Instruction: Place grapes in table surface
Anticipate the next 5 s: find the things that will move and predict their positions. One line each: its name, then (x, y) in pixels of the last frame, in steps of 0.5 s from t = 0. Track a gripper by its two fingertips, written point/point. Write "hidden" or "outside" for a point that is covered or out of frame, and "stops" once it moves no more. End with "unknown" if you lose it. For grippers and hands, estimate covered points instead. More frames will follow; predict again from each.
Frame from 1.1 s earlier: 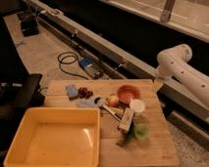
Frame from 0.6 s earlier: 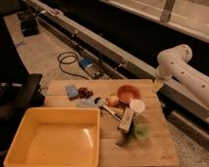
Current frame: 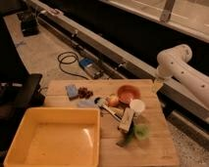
robot's right gripper: (154, 91)/(161, 74) (153, 91)/(161, 73) (154, 91)/(161, 73) (147, 88)/(152, 69) (127, 87)/(130, 68) (125, 88)/(128, 68) (121, 89)/(124, 70) (106, 94)/(107, 76) (96, 98)/(97, 82) (95, 98)/(97, 81) (87, 99)/(89, 82)

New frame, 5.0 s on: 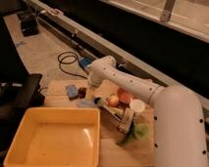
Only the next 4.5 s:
dark red grapes: (85, 93) (85, 93) (86, 93) (85, 93) (84, 93) (84, 91) (82, 84) (85, 81) (89, 81) (93, 84)
robot's right gripper: (87, 99)/(89, 82) (81, 98)/(82, 82) (82, 96)/(83, 80) (85, 97)/(86, 84) (85, 93)/(86, 89) (85, 91)/(85, 90) (84, 84)/(84, 83) (87, 75)/(87, 74) (91, 79)/(91, 75) (93, 88)/(96, 75)

